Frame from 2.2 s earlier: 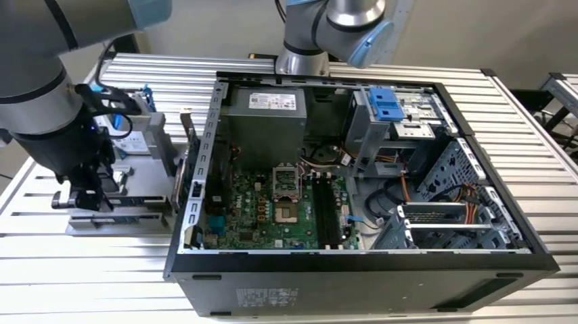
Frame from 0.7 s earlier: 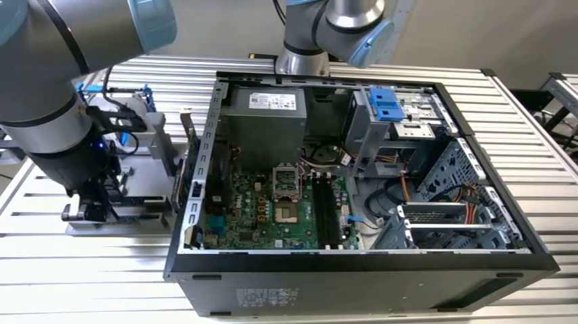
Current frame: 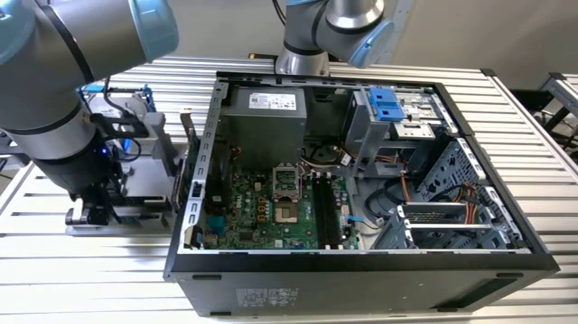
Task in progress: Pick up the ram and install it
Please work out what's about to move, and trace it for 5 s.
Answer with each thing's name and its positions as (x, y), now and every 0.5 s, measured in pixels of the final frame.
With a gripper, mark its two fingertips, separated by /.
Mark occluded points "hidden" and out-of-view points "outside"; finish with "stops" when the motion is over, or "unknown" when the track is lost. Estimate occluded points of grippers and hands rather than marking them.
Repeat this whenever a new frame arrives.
gripper: (121, 188)/(108, 235) (120, 189)/(106, 236) (120, 190)/(106, 237) (118, 191)/(103, 238) (117, 191)/(101, 238) (117, 192)/(101, 238) (117, 192)/(101, 239) (115, 202)/(105, 232) (112, 219)/(112, 219) stops

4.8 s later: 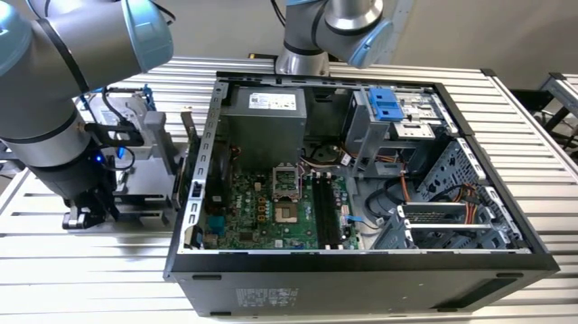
RAM stick: (117, 221) (116, 219) (115, 218) (114, 216) (107, 209) (102, 202) (98, 196) (94, 189) (89, 181) (83, 171) (76, 160)
gripper: (112, 219)/(112, 219) (112, 219)/(112, 219) (112, 219)/(112, 219) (111, 217)/(111, 217) (106, 210)/(106, 210) (100, 202)/(100, 202) (96, 197)/(96, 197) (92, 191)/(92, 191) (86, 182)/(86, 182) (78, 172)/(78, 172) (71, 161)/(71, 161)

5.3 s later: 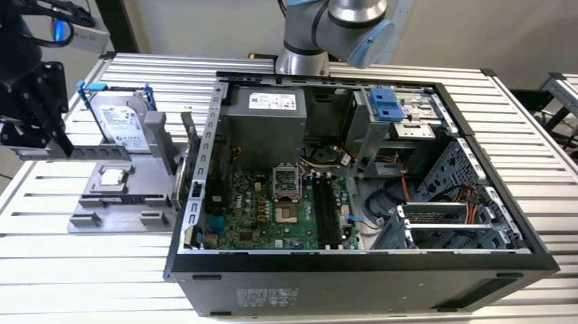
RAM stick: (72, 153) (71, 148) (70, 144) (69, 139) (67, 134) (74, 132) (86, 132) (99, 132) (111, 132) (125, 133) (141, 133)
gripper: (65, 154)/(65, 154) (56, 142)/(56, 142) (50, 133)/(50, 133) (50, 132)/(50, 132) (56, 133)/(56, 133) (69, 133)/(69, 133) (82, 133)/(82, 133) (95, 133)/(95, 133) (106, 133)/(106, 133) (120, 134)/(120, 134) (136, 134)/(136, 134)

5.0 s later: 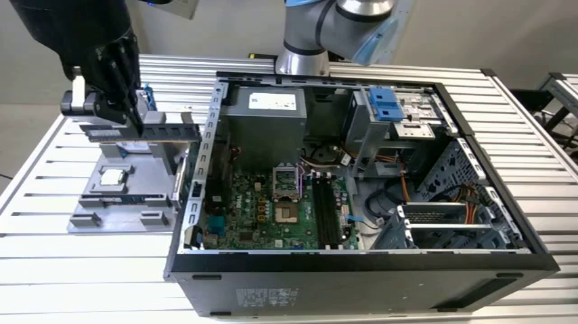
RAM stick: (141, 133) (158, 134) (177, 134) (197, 135) (218, 135) (236, 135) (254, 136) (271, 136) (288, 137) (306, 137) (324, 137)
gripper: (136, 134)/(136, 134) (154, 134)/(154, 134) (173, 135)/(173, 135) (193, 136)/(193, 136) (212, 136)/(212, 136) (231, 137)/(231, 137) (248, 137)/(248, 137) (265, 137)/(265, 137) (282, 138)/(282, 138) (299, 138)/(299, 138) (317, 138)/(317, 138)

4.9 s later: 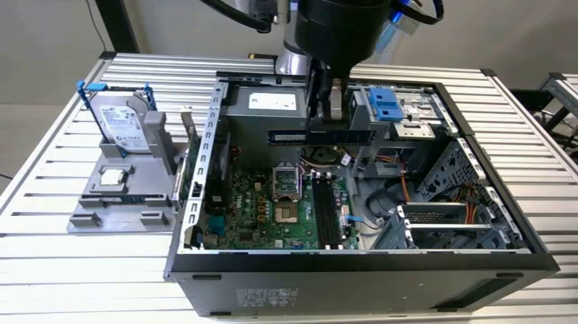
RAM stick: (321, 138) (336, 136) (349, 133) (350, 131) stops
gripper: (314, 138)/(314, 138) (331, 137)/(331, 137) (342, 134)/(342, 134) stops

